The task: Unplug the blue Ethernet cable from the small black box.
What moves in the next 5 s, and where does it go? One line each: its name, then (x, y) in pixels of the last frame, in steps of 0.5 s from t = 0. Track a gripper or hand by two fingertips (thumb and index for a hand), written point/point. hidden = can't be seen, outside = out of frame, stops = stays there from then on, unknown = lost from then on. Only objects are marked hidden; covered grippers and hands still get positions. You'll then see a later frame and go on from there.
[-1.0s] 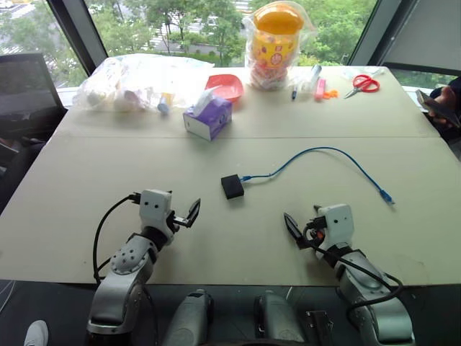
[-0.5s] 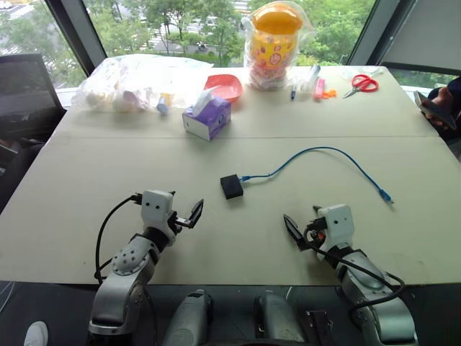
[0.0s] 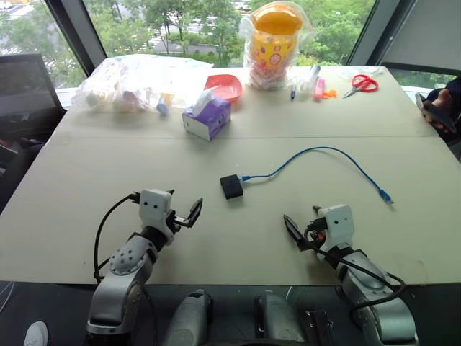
small black box: (232, 187) (230, 186) (226, 187) (224, 186) (217, 176) (225, 144) (224, 148) (221, 154) (217, 160) (216, 164) (216, 168)
blue Ethernet cable: (319, 159) (316, 157) (312, 155) (311, 156) (306, 153) (310, 142) (312, 147) (310, 153) (307, 160) (308, 164) (309, 167)
left gripper: (202, 197)/(174, 190) (207, 203)/(184, 190) (196, 198)/(179, 180) (194, 200)/(178, 178) (195, 193)/(178, 173) (219, 174)/(209, 158) (225, 160)/(220, 150) (227, 158)/(223, 151) (223, 164)/(221, 158) (223, 169)/(220, 161) (222, 172)/(220, 165)
right gripper: (283, 214)/(313, 206) (275, 196)/(300, 177) (261, 189)/(271, 161) (242, 184)/(245, 165) (234, 169)/(235, 166) (243, 130)/(244, 135) (245, 132)/(245, 138) (248, 129)/(245, 145) (245, 129)/(237, 158) (235, 145)/(229, 166) (235, 153)/(229, 166)
human hand: (444, 92)/(426, 117) (439, 90)/(423, 114) (419, 101)/(417, 112) (419, 100)/(416, 112) (411, 99)/(409, 109) stops

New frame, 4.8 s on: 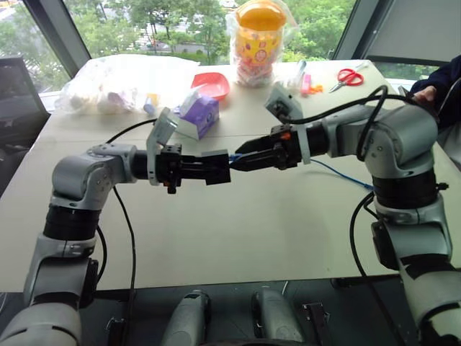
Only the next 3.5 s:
small black box: (216, 167) (216, 169) (214, 170) (201, 170) (213, 165) (225, 166) (229, 171) (228, 172)
blue Ethernet cable: (308, 166) (310, 168) (309, 171) (322, 173) (346, 163) (355, 159) stops
left gripper: (223, 172)/(220, 164) (222, 173)/(220, 166) (221, 174)/(219, 167) (208, 174)/(206, 167) (219, 169)/(216, 162) (232, 170)/(228, 163) (228, 182)/(218, 167) (217, 189)/(203, 167)
right gripper: (235, 152)/(229, 166) (234, 154)/(229, 166) (231, 158)/(228, 164) (255, 163)/(253, 166) (275, 150)/(273, 153) (288, 152)/(274, 159) (288, 171)/(268, 185) (287, 180)/(269, 197)
human hand: (413, 98)/(411, 109) (413, 96)/(411, 108) (414, 96)/(411, 109) (411, 98)/(413, 110) (419, 99)/(420, 111) stops

